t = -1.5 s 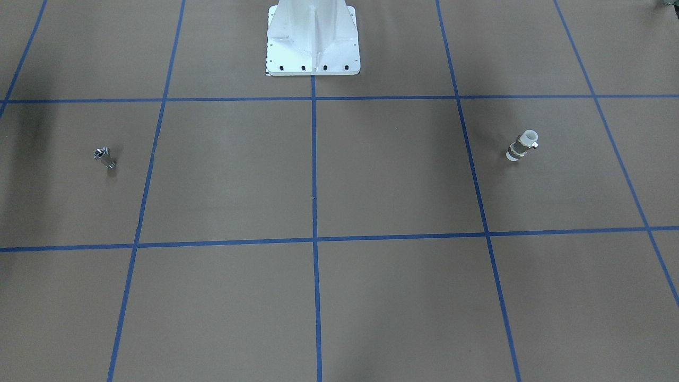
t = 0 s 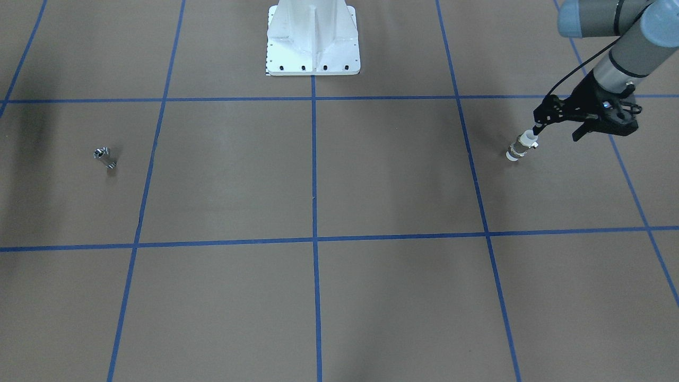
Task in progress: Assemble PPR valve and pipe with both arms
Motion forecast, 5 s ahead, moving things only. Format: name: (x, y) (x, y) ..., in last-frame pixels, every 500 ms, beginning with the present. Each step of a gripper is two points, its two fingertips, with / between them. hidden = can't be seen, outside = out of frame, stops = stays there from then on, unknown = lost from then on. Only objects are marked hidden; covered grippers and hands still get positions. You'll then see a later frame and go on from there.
white PPR valve: (522, 145) (522, 145) (522, 145) (522, 146) (521, 146) (515, 148) (503, 151) (468, 159) (412, 170) (377, 177) hidden
robot's left gripper: (575, 140)/(538, 134) (553, 143)/(517, 139) (548, 148)/(513, 143) (540, 146)/(507, 142) (535, 145)/(505, 141) (528, 145)/(511, 142) (521, 145)/(504, 143) (489, 153)/(470, 151) (429, 161)/(409, 162) (363, 175)/(344, 178) (324, 168)/(306, 170)

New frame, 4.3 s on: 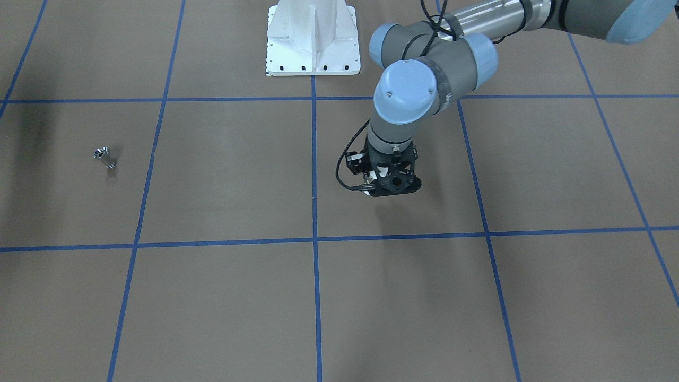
white PPR valve: (377, 177) hidden hidden (311, 174) stops
robot's left gripper: (387, 172)/(368, 174) (332, 173)/(313, 175) (322, 166)/(304, 168) (323, 166)/(304, 168) (326, 166)/(298, 168) (348, 158)/(308, 160) (452, 146)/(410, 140) (593, 149)/(550, 134) (678, 137)/(635, 119) outside/(642, 118) outside/(642, 118)
robot's right gripper: outside outside outside outside outside outside outside (57, 173)/(16, 180) (106, 155)/(67, 159) (116, 151)/(77, 154) (112, 154)/(91, 156)

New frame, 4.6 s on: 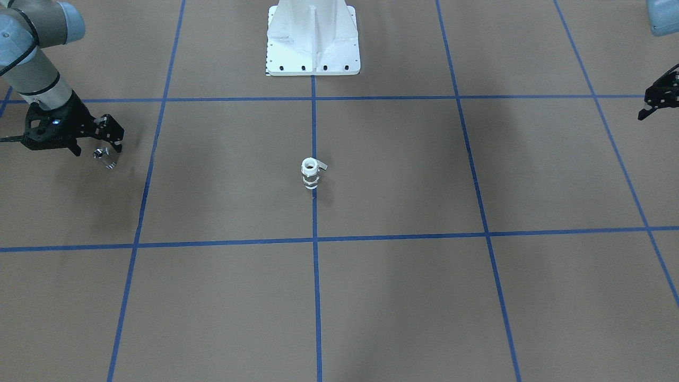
small chrome pipe fitting: (104, 157) (104, 157) (104, 157) (104, 157) (107, 158) (120, 164) (134, 170) (176, 166) (244, 152) (278, 149) (292, 152)
robot's left gripper: outside/(642, 118) outside/(642, 118) outside/(642, 118) outside/(642, 118) outside/(642, 118) outside/(642, 118) outside/(672, 117) outside outside stops
robot's right gripper: (115, 151)/(77, 154) (112, 154)/(91, 156) (113, 154)/(91, 156) (110, 156)/(90, 158) (108, 157)/(89, 158) (104, 160)/(91, 161) (125, 170)/(112, 171) (171, 169)/(157, 169) (243, 150)/(229, 149) (311, 153)/(298, 151) (312, 159)/(298, 156)

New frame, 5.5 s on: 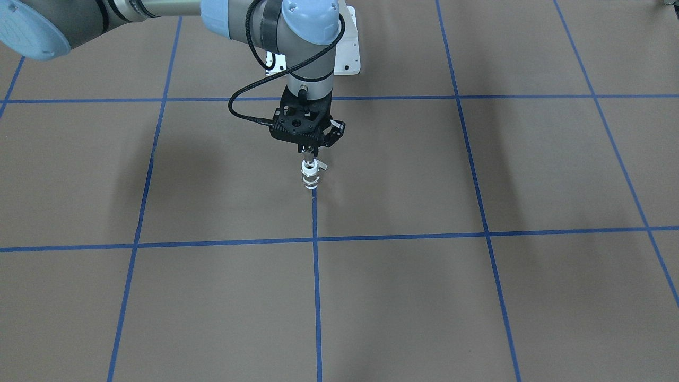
robot's right gripper: (314, 155)/(301, 152) (313, 155)/(300, 152) (314, 155)/(301, 152) (312, 157)/(299, 154) (313, 157)/(300, 154) (314, 156)/(301, 153) (314, 157)/(301, 154) (313, 158)/(301, 156) (312, 160)/(299, 157) (311, 160)/(298, 158) (321, 161)/(287, 155)

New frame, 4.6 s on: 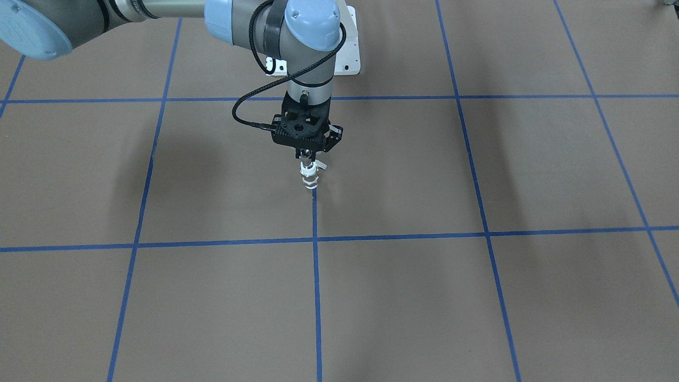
robot's right gripper: (311, 161)/(298, 158) (323, 161)/(285, 154) (324, 162)/(283, 155) (296, 182)/(248, 177) (196, 203)/(141, 204) (65, 204)/(5, 213) outside outside outside outside outside

